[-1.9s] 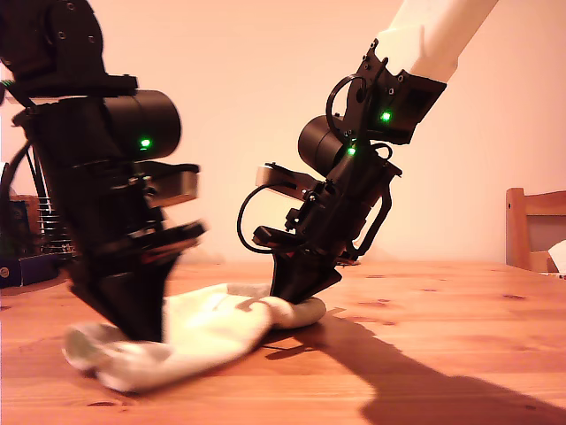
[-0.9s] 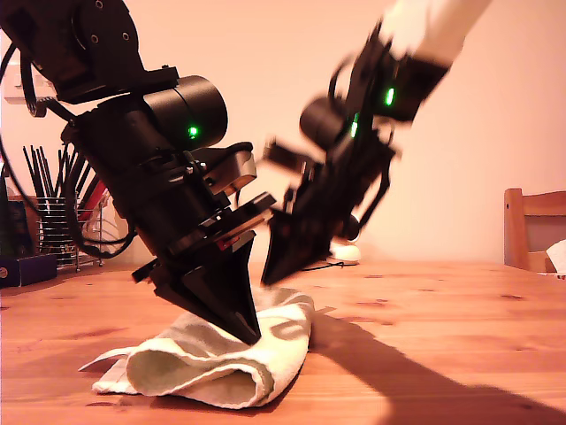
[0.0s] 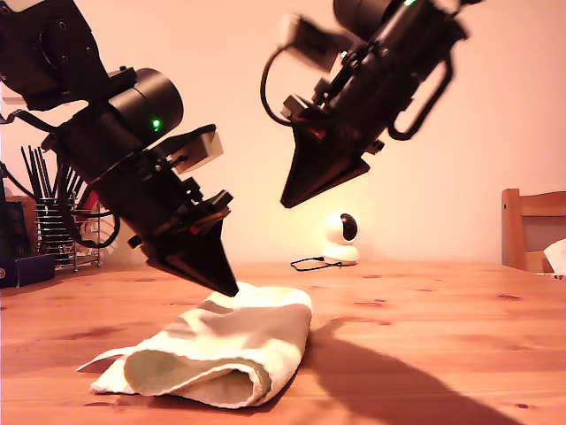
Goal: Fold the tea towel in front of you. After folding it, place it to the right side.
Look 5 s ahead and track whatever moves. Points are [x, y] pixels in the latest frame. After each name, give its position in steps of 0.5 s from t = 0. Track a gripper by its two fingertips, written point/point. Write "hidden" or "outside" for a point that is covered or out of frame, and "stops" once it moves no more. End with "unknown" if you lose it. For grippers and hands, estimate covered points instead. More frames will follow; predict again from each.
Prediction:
white tea towel with pink stripes: [225, 350] [225, 350] [223, 352] [224, 358] [225, 363] [220, 369] [219, 352] [219, 324] [221, 327] [229, 328] [236, 312]
robot's left gripper: [235, 295]/[236, 295] [238, 314]/[239, 314] [231, 341]/[232, 341] [236, 344]/[236, 344] [246, 356]/[246, 356] [244, 370]/[244, 370] [260, 354]/[260, 354] [258, 354]/[258, 354] [256, 387]/[256, 387] [233, 321]/[233, 321] [237, 278]/[237, 278]
robot's right gripper: [283, 205]/[283, 205] [272, 296]/[273, 295] [290, 389]/[283, 370] [287, 410]/[263, 356] outside/[258, 378] outside/[261, 419] [225, 410]/[225, 405] [229, 278]/[230, 275] [259, 266]/[260, 264] [291, 259]/[293, 257] [283, 238]/[285, 238]

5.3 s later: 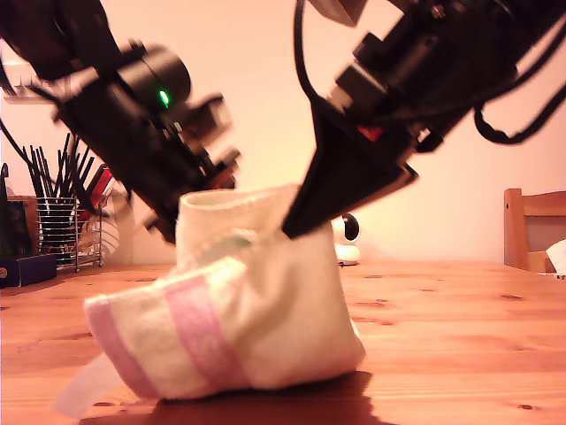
white tea towel with pink stripes: [241, 304] [253, 300] [271, 299] [285, 327] [279, 349] [270, 358] [264, 354] [264, 354] [284, 350] [343, 342] [513, 326]
robot's left gripper: [258, 272]/[258, 272] [263, 344]/[263, 344] [266, 368]/[266, 368] [244, 350]/[244, 350] [240, 302]/[240, 302] [250, 222]/[250, 222] [258, 242]/[258, 241] [239, 260]/[239, 259] [193, 291]/[193, 291] [183, 291]/[183, 291] [164, 287]/[164, 287]
robot's right gripper: [283, 230]/[286, 230] [286, 227]/[288, 227] [313, 203]/[315, 203] [324, 264]/[326, 264] [316, 318]/[319, 317] [300, 335]/[302, 334] [277, 285]/[294, 284] [263, 253]/[268, 255] [250, 339]/[251, 339] [351, 334]/[351, 334] [555, 332]/[556, 332]

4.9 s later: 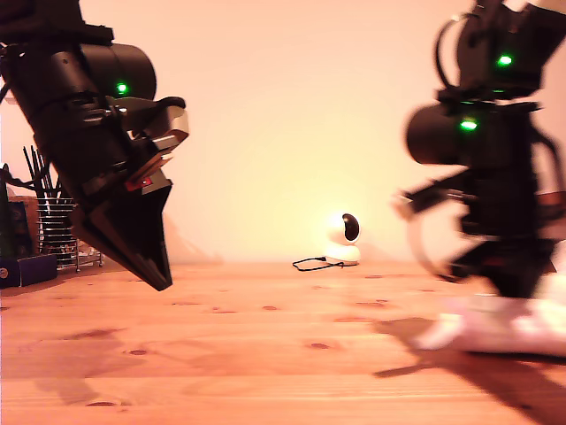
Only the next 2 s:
robot's left gripper: [166, 288]/[166, 288] [187, 242]/[187, 242] [209, 102]/[210, 102] [172, 12]/[173, 11] outside
robot's right gripper: [531, 331]/[532, 330] [519, 317]/[520, 317] [422, 115]/[423, 115] [431, 6]/[431, 7] outside

